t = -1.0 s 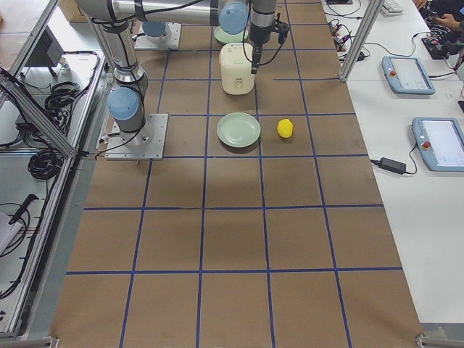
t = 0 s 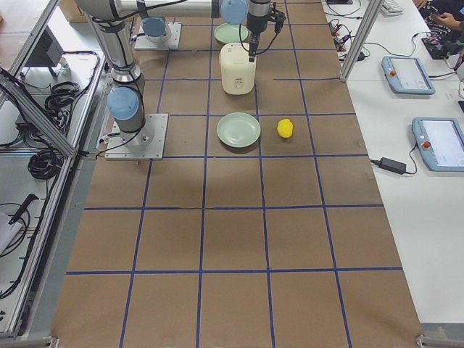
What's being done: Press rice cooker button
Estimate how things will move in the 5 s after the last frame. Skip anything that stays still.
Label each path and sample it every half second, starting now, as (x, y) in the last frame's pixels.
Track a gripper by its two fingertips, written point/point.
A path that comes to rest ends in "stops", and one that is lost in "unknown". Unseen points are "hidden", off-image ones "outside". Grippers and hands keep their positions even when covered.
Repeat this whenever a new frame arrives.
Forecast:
robot gripper: (251, 62)/(252, 62) (247, 58)/(248, 58) (243, 54)/(245, 54) (240, 53)/(241, 53) (238, 56)/(240, 56) (236, 59)/(238, 59) (236, 59)/(238, 59) (236, 61)/(238, 61) (236, 62)/(237, 62) (234, 60)/(236, 60) (238, 55)/(239, 55)

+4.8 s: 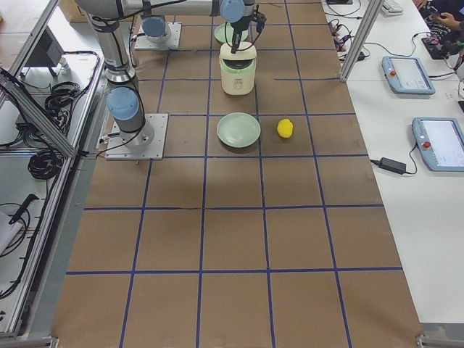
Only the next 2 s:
robot gripper: (233, 53)/(234, 53) (246, 57)/(248, 57) (260, 61)/(261, 61) (271, 65)/(272, 65) (258, 61)/(260, 61)

